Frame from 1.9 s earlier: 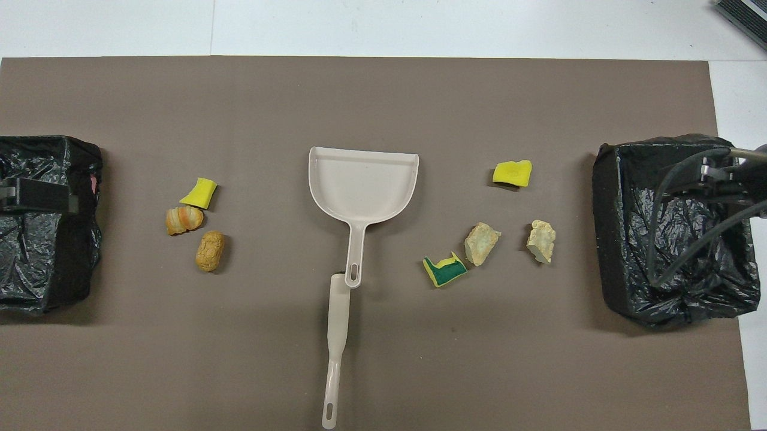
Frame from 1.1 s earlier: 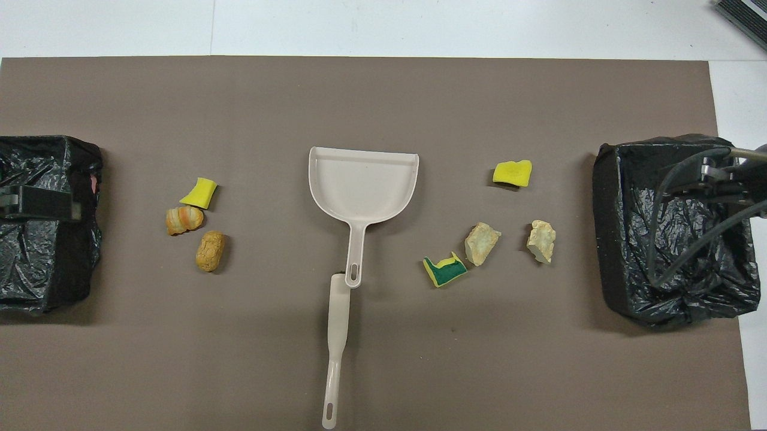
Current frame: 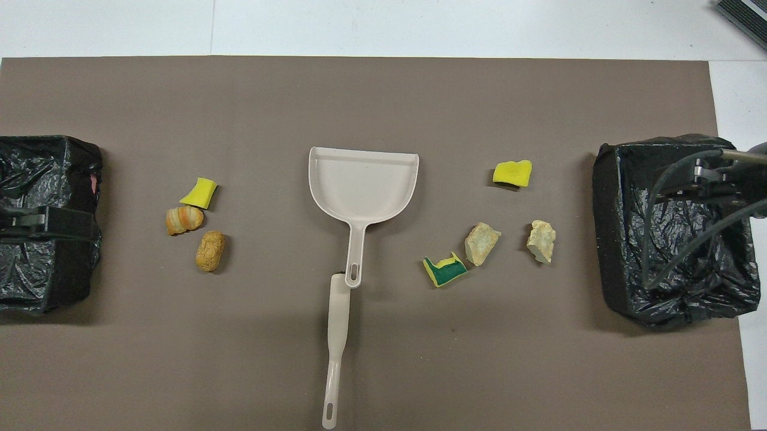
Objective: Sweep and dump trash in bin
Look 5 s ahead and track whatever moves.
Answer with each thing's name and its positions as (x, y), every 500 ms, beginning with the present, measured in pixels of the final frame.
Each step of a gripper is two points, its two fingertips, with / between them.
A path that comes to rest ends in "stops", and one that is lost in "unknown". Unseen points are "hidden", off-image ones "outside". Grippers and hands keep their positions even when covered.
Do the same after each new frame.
beige dustpan: (362, 196) (362, 196) (362, 196) (362, 196) (362, 196) (362, 196) (365, 193) (368, 179) (360, 171) (356, 186) (357, 205)
beige hand brush: (336, 342) (336, 342) (336, 342) (336, 342) hidden hidden (334, 342) (318, 343) (256, 313) (152, 254) (113, 225)
robot's left gripper: (89, 231)/(17, 235) (190, 275)/(129, 268) (255, 354)/(199, 347) (325, 384)/(274, 380) (348, 382)/(301, 379) (352, 384)/(314, 381) (338, 384)/(325, 383) (324, 387)/(311, 386) (264, 362)/(250, 362) (154, 296)/(139, 298) (115, 256)/(101, 259)
robot's right gripper: (728, 208)/(656, 194) (586, 184)/(525, 174) (449, 201)/(399, 188) (387, 226)/(341, 215) (377, 244)/(334, 235) (368, 244)/(345, 240) (367, 239)/(353, 237) (384, 220)/(369, 222) (401, 201)/(388, 209) (410, 200)/(402, 213) (410, 202)/(408, 216)

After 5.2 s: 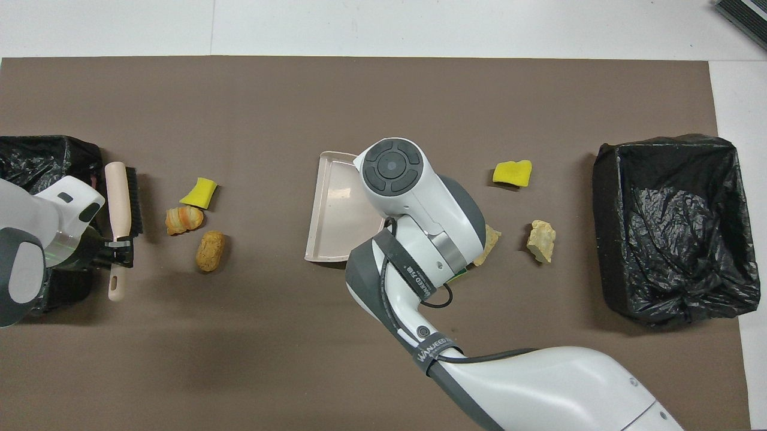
beige dustpan: (357, 211) (356, 212) (356, 212) (359, 216) (361, 240) (356, 244) (355, 256) stops
beige hand brush: (121, 223) (172, 233) (245, 232) (292, 236) (301, 243) (224, 270) (182, 279) (200, 279) (258, 272) (306, 271) (313, 283)
small yellow sponge piece: (199, 193) (206, 188) (263, 177) (309, 177) (322, 191) (296, 210) (296, 223) (298, 224) (316, 221) (344, 218) (348, 218)
orange-striped pastry piece: (185, 219) (199, 216) (272, 206) (307, 208) hidden (300, 241) (299, 253) (301, 253) (315, 259) (337, 270) (341, 277)
brown oval nugget: (211, 250) (211, 250) hidden hidden hidden (225, 253) (225, 253) (231, 252) (288, 242) (331, 235) (338, 237)
robot's left gripper: (128, 261)/(114, 264) (178, 271)/(165, 273) (255, 267)/(243, 269) (301, 275)/(289, 276) (306, 281)/(293, 282) (235, 308)/(222, 312) (190, 314)/(177, 319) (211, 314)/(199, 318) (287, 312)/(274, 314) (319, 310)/(307, 310) (319, 324)/(306, 324)
robot's right gripper: (410, 205)/(408, 219) (410, 203)/(407, 224) (410, 199)/(407, 230) (415, 204)/(416, 247) (417, 221)/(417, 237) (410, 220)/(413, 235) (410, 228)/(414, 243) (414, 232)/(416, 247) stops

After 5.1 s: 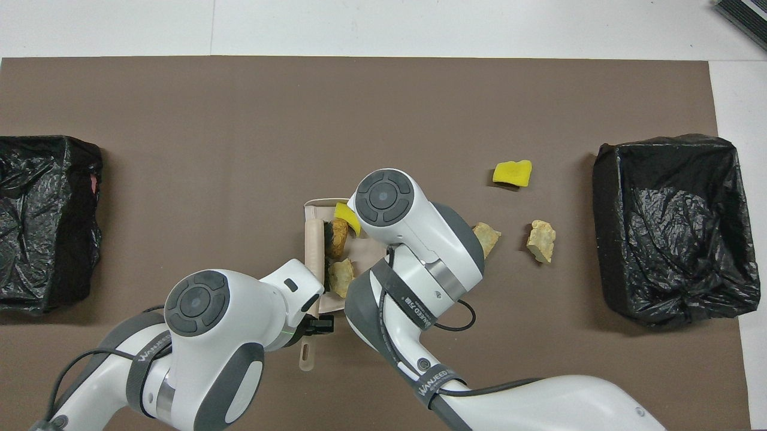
beige dustpan: (356, 253) (356, 253) (368, 240) (420, 235) (563, 235) (706, 241) (749, 239) (757, 237) (746, 233) (737, 223) (745, 217)
beige hand brush: (313, 285) (314, 279) (281, 279) (270, 287) (303, 313) (313, 331) stops
small yellow sponge piece: (348, 218) (349, 219) (365, 203) (414, 195) (555, 191) (705, 200) (751, 197) (758, 197) (728, 207) (687, 209) (684, 206)
orange-striped pastry piece: (342, 278) (353, 275) (365, 266) (415, 266) (560, 271) (701, 278) (736, 276) (708, 269) (641, 261) (647, 265) (647, 265)
brown oval nugget: (338, 237) (341, 241) (353, 228) (401, 223) (544, 223) (690, 230) (730, 230) (725, 229) (690, 233) (675, 235) (675, 235)
robot's left gripper: (319, 325)/(306, 325) (322, 320)/(309, 320) (288, 321)/(274, 322) (275, 328)/(261, 329) (314, 351)/(300, 353) (323, 370)/(310, 371) (332, 367)/(298, 370) (307, 320)/(260, 331) (227, 293)/(174, 299) (155, 268)/(96, 271) (151, 222)/(91, 222)
robot's right gripper: (415, 233)/(416, 248) (415, 233)/(416, 248) (431, 222)/(432, 237) (497, 217)/(498, 235) (648, 217)/(651, 237) outside outside outside outside outside outside

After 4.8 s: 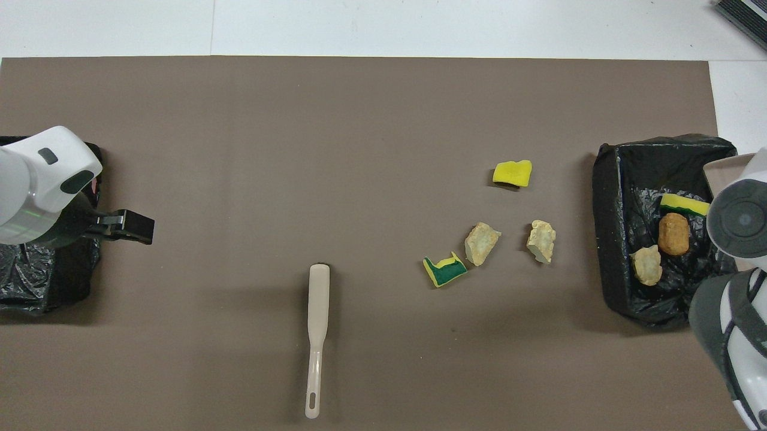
beige dustpan: (736, 218) (757, 216) (681, 198) (544, 146) (460, 115) (396, 130) (346, 152) (324, 158) stops
robot's left gripper: (145, 238)/(84, 239) (149, 219)/(89, 218) (108, 207)/(41, 211) (89, 204)/(19, 209) (86, 204)/(15, 209) (85, 204)/(14, 210) (83, 204)/(13, 210) (83, 204)/(13, 210) (83, 204)/(13, 210) (85, 205)/(15, 211) (100, 206)/(33, 212)
robot's right gripper: outside outside outside (605, 182)/(590, 198) (495, 163)/(477, 169) (399, 187)/(383, 187) (344, 202)/(329, 200) (325, 208)/(310, 206) (324, 208)/(305, 206) (333, 215)/(290, 211) (325, 319)/(280, 317)

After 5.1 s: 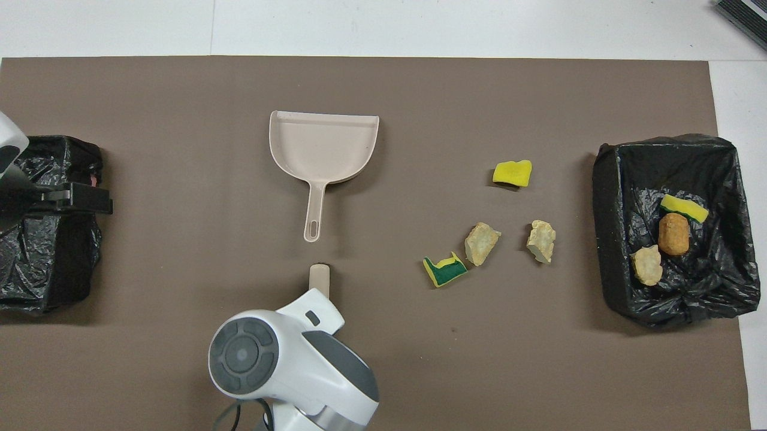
beige dustpan: (322, 160) (322, 160) (322, 160) (322, 160) (322, 160) (315, 158) (298, 150) (277, 185) (291, 232) (313, 252) (318, 253)
beige hand brush: (316, 333) (316, 333) (317, 333) (319, 332) (331, 323) (393, 321) (506, 331) (553, 305) (522, 294) (455, 287) (414, 289)
green and yellow sponge piece: (445, 271) (445, 271) (445, 271) (445, 271) (445, 271) (445, 271) (445, 271) (445, 271) (443, 271) (427, 272) (388, 278)
tan crumpled chunk: (482, 243) (482, 243) (482, 243) (482, 243) (482, 243) (482, 243) (482, 243) (482, 243) (472, 240) (441, 232) (410, 226)
cream crumpled chunk: (542, 241) (542, 241) (542, 241) (542, 241) (542, 241) (542, 241) (542, 241) (542, 241) (523, 232) (479, 214) (473, 214)
robot's left gripper: (104, 205)/(38, 210) (177, 182)/(117, 185) (274, 174)/(222, 177) (331, 194)/(287, 197) (334, 208)/(291, 209) (317, 206)/(303, 206) (279, 199)/(264, 194) (204, 218)/(195, 204) (221, 253)/(219, 238) (243, 269)/(240, 254) (250, 275)/(246, 260)
robot's right gripper: (328, 347)/(284, 345) (341, 394)/(301, 394) (328, 387)/(297, 385) (321, 382)/(308, 381) (327, 373)/(314, 370) (384, 375)/(371, 370) (491, 379)/(478, 371) (553, 352)/(540, 345) (520, 341)/(508, 335) (445, 330)/(433, 326) (414, 339)/(401, 335)

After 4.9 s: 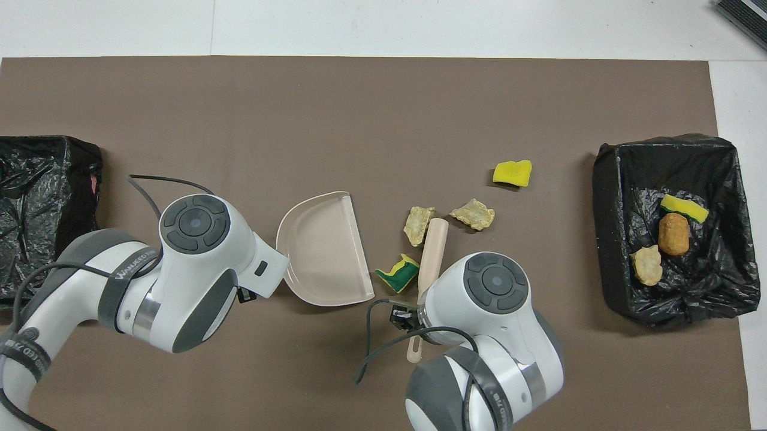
beige hand brush: (428, 283) (381, 304) (348, 302) (355, 280) (377, 247) (445, 212) (531, 187) (563, 196) (496, 226) (397, 250) (340, 263)
notched yellow sponge piece: (512, 174) (512, 174) (512, 174) (512, 174) (512, 174) hidden (512, 174) (505, 176) (458, 191) (359, 208) (302, 218)
green and yellow sponge piece: (398, 274) (363, 286) (330, 287) (331, 277) (341, 261) (344, 254) (344, 254) (344, 252) (342, 250) (315, 247) (300, 245)
tan crumpled chunk: (418, 225) (390, 227) (388, 235) (388, 235) (388, 235) (388, 235) (388, 235) (388, 235) (381, 238) (342, 256) (319, 266)
robot's right gripper: (426, 332)/(413, 328) (379, 354)/(366, 351) (346, 357)/(332, 356) (351, 343)/(337, 342) (377, 304)/(363, 304) (456, 255)/(442, 255) (559, 222)/(546, 225) (597, 234)/(583, 236) (514, 266)/(502, 268) (390, 291)/(378, 293) (374, 314)/(361, 317)

